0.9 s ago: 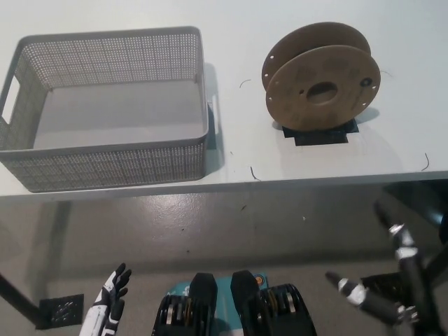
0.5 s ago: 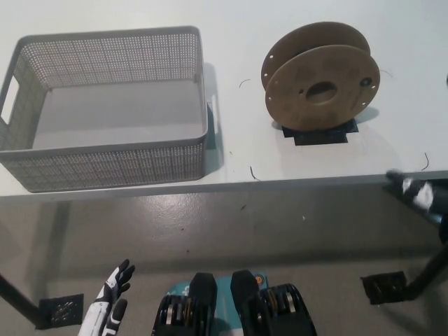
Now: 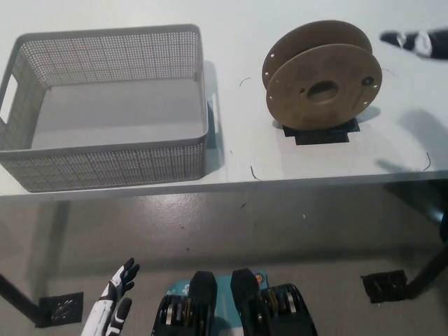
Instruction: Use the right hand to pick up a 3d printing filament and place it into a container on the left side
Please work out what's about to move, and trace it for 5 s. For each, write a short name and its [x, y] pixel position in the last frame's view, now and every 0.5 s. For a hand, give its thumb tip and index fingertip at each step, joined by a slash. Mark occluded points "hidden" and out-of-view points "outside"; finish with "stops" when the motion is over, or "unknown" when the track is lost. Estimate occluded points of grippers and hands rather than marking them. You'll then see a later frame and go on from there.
brown cardboard filament spool: [322, 76] [322, 76] [322, 76] [322, 76] [322, 75] [317, 72] [307, 69] [302, 65] [295, 36] [274, 0] [134, 0]
left robot hand: [129, 298]/[132, 258] [132, 300]/[135, 259] [137, 310]/[141, 266] [145, 324]/[150, 275] [150, 324]/[153, 273] [153, 324]/[158, 272] [156, 320]/[161, 268] [153, 315]/[159, 263] [151, 313]/[157, 261] [154, 314]/[160, 262] [159, 321]/[168, 267]
right robot hand: [382, 37]/[423, 0] [342, 41]/[358, 0] [327, 46]/[322, 0] [341, 53]/[327, 1] [340, 60]/[327, 7] [328, 77]/[320, 28] [300, 75]/[306, 23] [288, 71]/[302, 18] [280, 40]/[297, 6] [261, 0]/[279, 0] [116, 0]/[134, 0]

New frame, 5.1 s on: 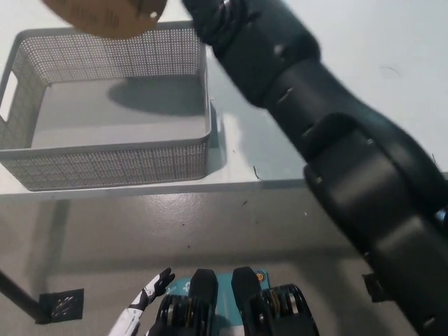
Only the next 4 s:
brown cardboard filament spool: [106, 0] [118, 27] [137, 75] [135, 96] [133, 106] [127, 111] [118, 111] [106, 113] [98, 113]
left robot hand: [160, 322]/[170, 268] [162, 320]/[172, 265] [175, 310]/[187, 255] [185, 308]/[196, 254] [185, 308]/[197, 255] [185, 310]/[196, 258] [184, 312]/[195, 261] [182, 318]/[192, 267] [178, 326]/[186, 274]
right robot hand: [87, 0]/[105, 0] [102, 27]/[114, 0] [122, 85]/[132, 10] [117, 96]/[133, 27] [131, 33]/[151, 0] [255, 0]/[286, 0] [320, 67]/[354, 41] [333, 220]/[354, 172] [342, 300]/[338, 276]

